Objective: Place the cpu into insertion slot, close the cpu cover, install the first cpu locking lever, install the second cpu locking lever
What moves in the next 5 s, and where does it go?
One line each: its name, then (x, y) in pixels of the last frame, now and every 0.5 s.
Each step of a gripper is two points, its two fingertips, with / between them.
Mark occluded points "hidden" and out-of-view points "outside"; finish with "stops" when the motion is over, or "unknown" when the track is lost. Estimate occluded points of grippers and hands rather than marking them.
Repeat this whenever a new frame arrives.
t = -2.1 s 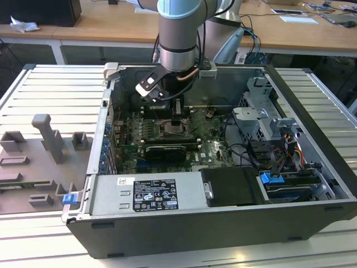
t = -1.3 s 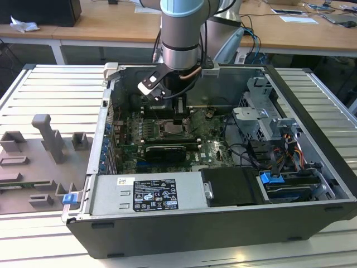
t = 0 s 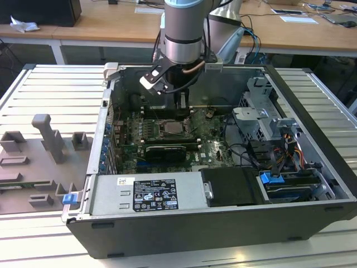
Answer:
gripper: (180, 122)/(180, 122) (182, 115)/(182, 115) (194, 112)/(194, 112) (199, 112)/(199, 112) (201, 112)/(200, 112) (203, 112)/(203, 112) (206, 113)/(206, 113) (208, 113)/(208, 113) (211, 114)/(211, 114) (211, 117)/(211, 117) (210, 118)/(210, 118)

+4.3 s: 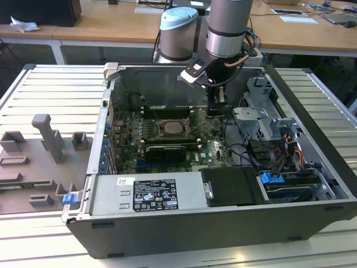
metal CPU socket cover: (196, 121) (195, 120) (193, 119) (192, 119) (188, 120) (180, 124) (175, 128) stops
gripper: (211, 117)/(211, 116) (211, 118)/(210, 118) (209, 118)/(209, 118) (207, 118)/(207, 117) (200, 118)/(200, 118) (192, 118)/(192, 118) (186, 120)/(186, 120) (183, 121)/(183, 121) (180, 122)/(180, 122) stops

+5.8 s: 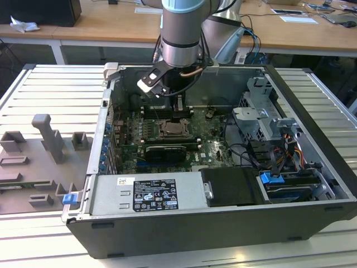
gripper: (175, 123)/(175, 123) (173, 123)/(173, 123) (173, 120)/(173, 120) (173, 114)/(173, 114) stops

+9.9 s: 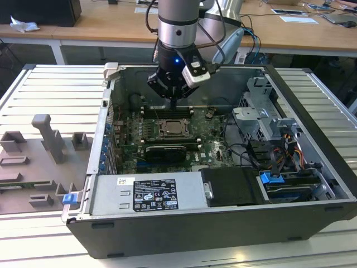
gripper: (173, 111)/(173, 111) (173, 111)/(173, 111) (171, 111)/(171, 111) (165, 111)/(165, 111) (162, 111)/(162, 111) (161, 111)/(161, 111) (160, 111)/(160, 111) (159, 111)/(159, 111) (159, 111)/(159, 111) (157, 111)/(157, 111) (155, 111)/(155, 111)

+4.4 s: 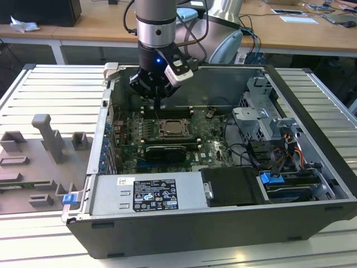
gripper: (157, 111)/(157, 111) (155, 111)/(155, 111) (153, 111)/(153, 111) (151, 111)/(151, 111) (149, 111)/(148, 111) (148, 110)/(148, 110) (148, 109)/(148, 109) (148, 107)/(148, 107) (149, 107)/(149, 107) (151, 107)/(151, 107) (154, 108)/(154, 108)

